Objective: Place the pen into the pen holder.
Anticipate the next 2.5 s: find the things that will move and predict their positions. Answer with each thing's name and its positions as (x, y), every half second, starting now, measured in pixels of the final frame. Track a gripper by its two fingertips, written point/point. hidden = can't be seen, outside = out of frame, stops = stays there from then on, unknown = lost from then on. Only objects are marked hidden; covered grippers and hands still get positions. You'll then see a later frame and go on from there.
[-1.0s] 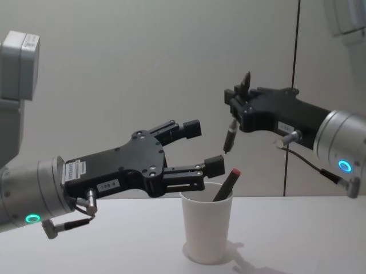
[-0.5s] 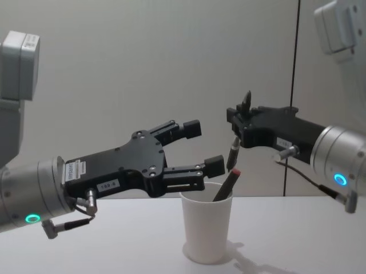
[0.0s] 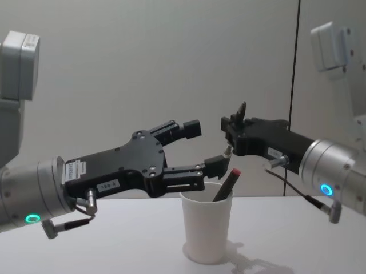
black and silver pen: (232, 141) (220, 213) stops
right gripper: (224, 123)/(233, 120) (209, 132)/(233, 127) (199, 139)/(238, 128) stops

